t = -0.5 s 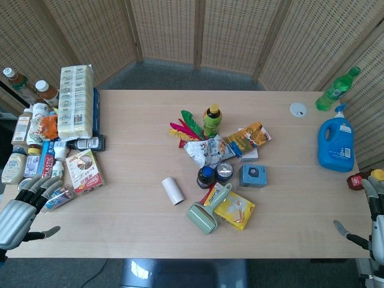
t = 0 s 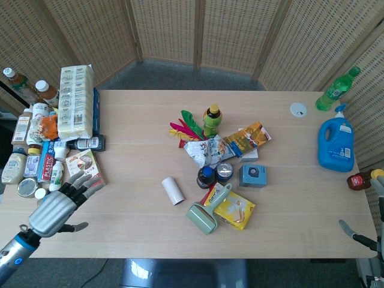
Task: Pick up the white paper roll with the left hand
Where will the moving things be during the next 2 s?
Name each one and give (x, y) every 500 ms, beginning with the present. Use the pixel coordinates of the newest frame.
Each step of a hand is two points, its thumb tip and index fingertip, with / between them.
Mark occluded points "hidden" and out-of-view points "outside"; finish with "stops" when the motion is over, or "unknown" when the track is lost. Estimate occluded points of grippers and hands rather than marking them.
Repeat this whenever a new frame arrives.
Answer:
white paper roll: (173, 191) (173, 191) (173, 191) (171, 190) (167, 180)
left hand: (88, 224)/(103, 185) (128, 212)/(158, 188) (152, 206)/(178, 186) (163, 200)/(183, 186) (163, 188)/(180, 177)
right hand: (340, 220)/(371, 179) (341, 221)/(374, 180) (343, 221)/(378, 180) (348, 220)/(382, 180) (351, 221)/(383, 180)

